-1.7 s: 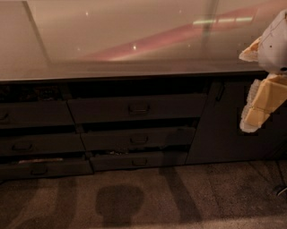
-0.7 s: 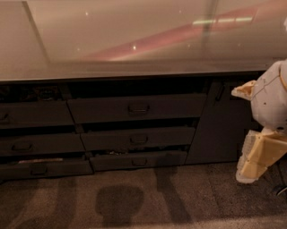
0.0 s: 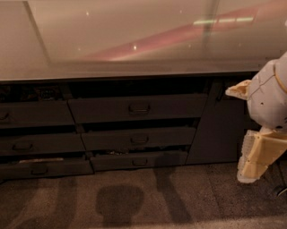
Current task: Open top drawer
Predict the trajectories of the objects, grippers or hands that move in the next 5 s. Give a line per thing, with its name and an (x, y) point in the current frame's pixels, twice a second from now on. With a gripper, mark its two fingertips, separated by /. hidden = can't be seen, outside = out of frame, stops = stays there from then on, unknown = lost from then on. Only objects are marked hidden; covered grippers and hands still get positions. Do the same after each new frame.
robot gripper: (226, 92)/(244, 181) (218, 93)/(248, 182) (210, 94)/(251, 182) (214, 96)/(248, 196) (213, 93)/(243, 196) (211, 91)/(237, 186) (210, 96)/(232, 175) (209, 102)/(228, 169) (208, 103)/(226, 167) (202, 104)/(220, 164) (185, 103)/(205, 159)

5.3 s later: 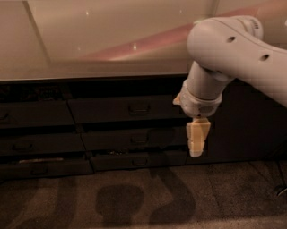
robot gripper: (174, 102)/(195, 156) (169, 104)/(193, 157) (165, 106)/(192, 160) (163, 109)/(194, 168) (161, 108)/(191, 166) (164, 108)/(192, 161) (166, 108)/(193, 155) (165, 109)/(192, 154) (165, 110)/(192, 155) (166, 104)/(192, 148) (167, 98)/(193, 142)

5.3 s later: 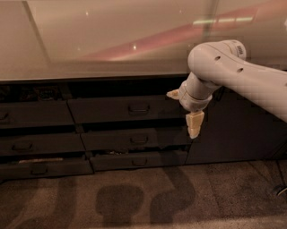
robot gripper: (167, 94)/(193, 137) (169, 99)/(196, 144) (171, 104)/(198, 151) (170, 107)/(198, 155) (169, 108)/(197, 156) (173, 98)/(199, 144) (177, 93)/(200, 137) (179, 91)/(201, 132) (182, 89)/(202, 127) stops

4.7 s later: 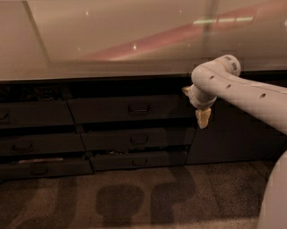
robot gripper: (182, 89)/(202, 128) (183, 89)/(202, 128) (182, 88)/(201, 127) (180, 87)/(200, 126) (181, 87)/(200, 124) (182, 88)/(198, 120) (183, 93)/(191, 114) (183, 93)/(188, 106) stops

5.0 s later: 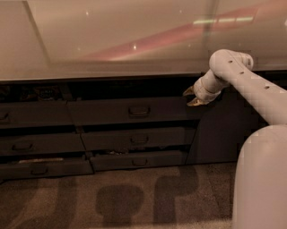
robot gripper: (183, 95)/(187, 105) (183, 96)/(188, 106) (184, 97)/(188, 107) (184, 97)/(188, 107) (184, 98)/(189, 108) (184, 99)/(189, 109) (185, 99)/(189, 110) (185, 100)/(189, 110) (185, 100)/(189, 111) stops

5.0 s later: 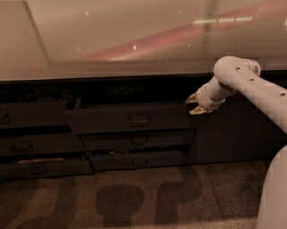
robot gripper: (186, 102)/(190, 113) (186, 103)/(190, 114) (186, 104)/(190, 115) (186, 105)/(190, 116) (187, 106)/(191, 117) (187, 107)/(191, 118) (187, 108)/(191, 119) (187, 109)/(191, 119) (187, 110)/(191, 120) (187, 111)/(191, 121) (187, 112)/(192, 123)

